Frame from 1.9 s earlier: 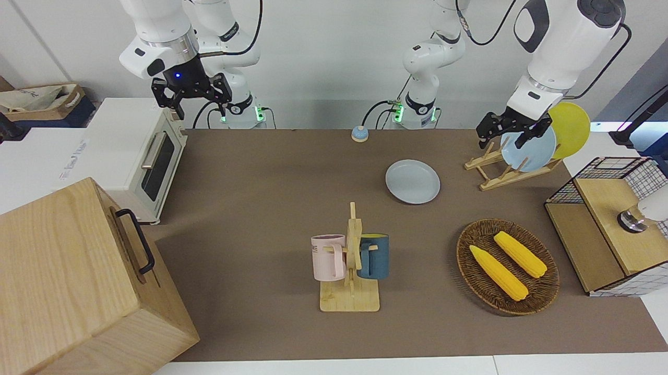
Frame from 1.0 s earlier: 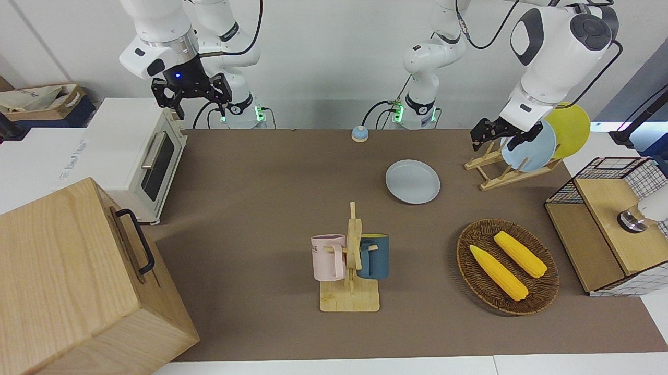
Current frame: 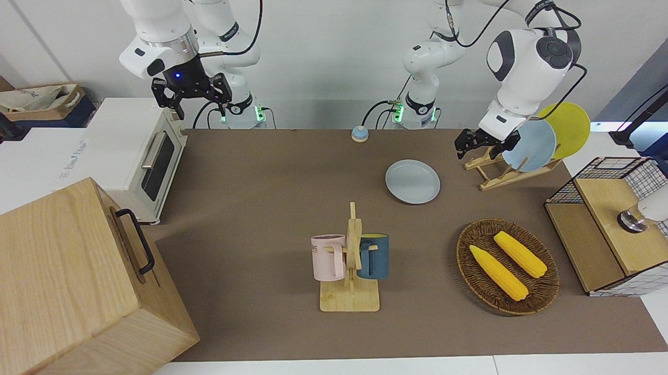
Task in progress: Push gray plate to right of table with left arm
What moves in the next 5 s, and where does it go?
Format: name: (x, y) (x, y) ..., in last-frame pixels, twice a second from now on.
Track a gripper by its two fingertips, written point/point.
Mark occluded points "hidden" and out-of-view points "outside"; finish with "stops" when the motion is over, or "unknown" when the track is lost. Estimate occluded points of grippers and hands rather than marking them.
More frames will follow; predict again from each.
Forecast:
gray plate: (412, 181) (412, 181) (412, 181) (412, 181) (412, 181) (403, 183) (379, 186) (354, 189) (326, 189) (305, 191) (288, 190)
right gripper: (459, 158)/(492, 158) (441, 167)/(470, 168) (433, 173)/(459, 173) (427, 179)/(451, 180) (429, 182)/(443, 183) (425, 184)/(428, 184) (402, 187)/(405, 187) (377, 189)/(380, 188) (349, 188)/(353, 188) (329, 190)/(333, 190) (312, 188)/(315, 188)

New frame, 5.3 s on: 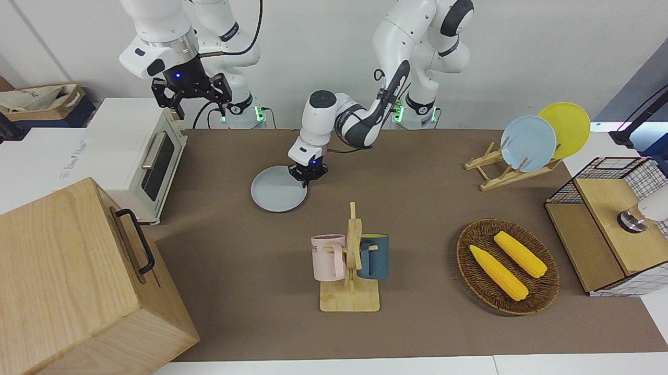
right gripper: (303, 187)/(306, 187) (297, 187)/(300, 187) (301, 187)/(313, 186) (307, 188)/(326, 186) (312, 189)/(340, 185) (339, 181)/(369, 179) (367, 174)/(397, 173) (377, 171)/(408, 171) (383, 174)/(414, 172) (392, 177)/(423, 173) (411, 178)/(442, 172)

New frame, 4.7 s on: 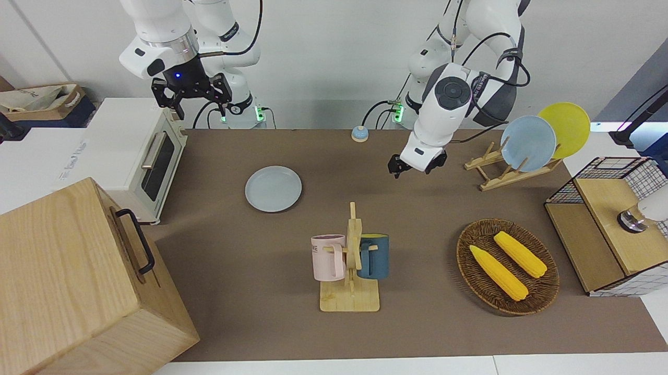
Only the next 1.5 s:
right gripper: (397, 178)/(427, 173) (423, 177)/(455, 172) (476, 151)/(509, 147) (498, 134)/(532, 134)

